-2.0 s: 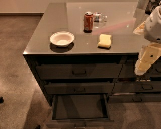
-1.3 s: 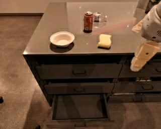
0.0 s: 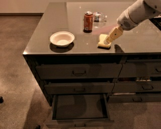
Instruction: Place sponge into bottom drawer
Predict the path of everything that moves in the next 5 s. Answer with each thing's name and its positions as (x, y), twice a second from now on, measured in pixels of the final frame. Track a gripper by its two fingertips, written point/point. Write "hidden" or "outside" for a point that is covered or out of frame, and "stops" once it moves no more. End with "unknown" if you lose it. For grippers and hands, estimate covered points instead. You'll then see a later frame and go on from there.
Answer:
yellow sponge: (105, 41) (105, 41) (105, 41) (107, 38) (116, 31) (127, 53) (132, 64) (129, 73) (119, 93) (110, 105) (101, 108)
robot gripper: (106, 43)/(118, 21) (103, 45)/(111, 31) (103, 44)/(107, 36) (105, 42)/(108, 36) (114, 36)/(115, 31) (127, 56)/(127, 51) (132, 66)/(132, 61) (128, 75)/(128, 70) (118, 93)/(118, 90) (109, 105)/(110, 102) (100, 108)/(100, 105)

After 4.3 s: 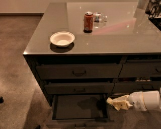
yellow sponge: (113, 104) (104, 107) (94, 111) (86, 114) (78, 117) (76, 113) (75, 112) (75, 108) (76, 104) (77, 104) (78, 104)
robot gripper: (112, 104)/(113, 101) (103, 107)/(104, 104) (94, 110)/(94, 108) (85, 113)/(86, 111) (79, 115)/(79, 113) (77, 111)/(77, 110) (76, 110)/(76, 108) (76, 107)/(76, 105) (76, 104)/(76, 102) stops

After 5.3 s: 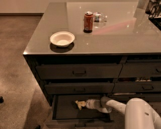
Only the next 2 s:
yellow sponge: (78, 105) (78, 106) (78, 106) (76, 107) (73, 111)
robot gripper: (78, 104)/(78, 103) (78, 104)/(78, 103) (77, 104)/(77, 103) (76, 105)/(77, 103) (74, 105)/(76, 104)

